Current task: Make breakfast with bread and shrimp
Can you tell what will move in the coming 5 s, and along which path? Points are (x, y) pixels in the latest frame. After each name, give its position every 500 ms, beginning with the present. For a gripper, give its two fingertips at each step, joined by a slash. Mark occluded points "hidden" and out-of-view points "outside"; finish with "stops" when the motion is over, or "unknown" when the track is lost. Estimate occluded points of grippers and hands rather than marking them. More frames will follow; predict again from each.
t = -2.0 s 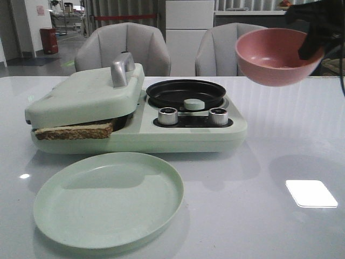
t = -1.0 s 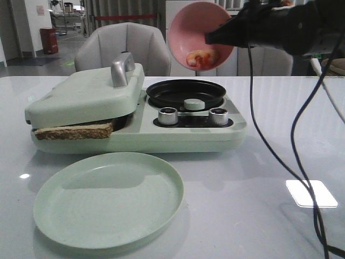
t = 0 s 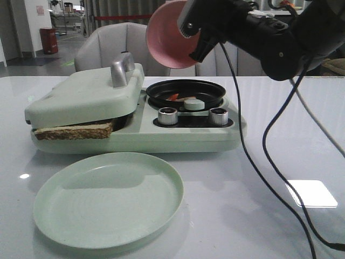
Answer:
pink bowl: (176, 35) (216, 42) (261, 52) (306, 61) (333, 120) (324, 150) stops
robot's right gripper: (189, 12)/(194, 2) (220, 17)/(229, 16) (262, 19)/(272, 20) (341, 58)/outside outside outside outside (344, 24)/outside outside outside outside

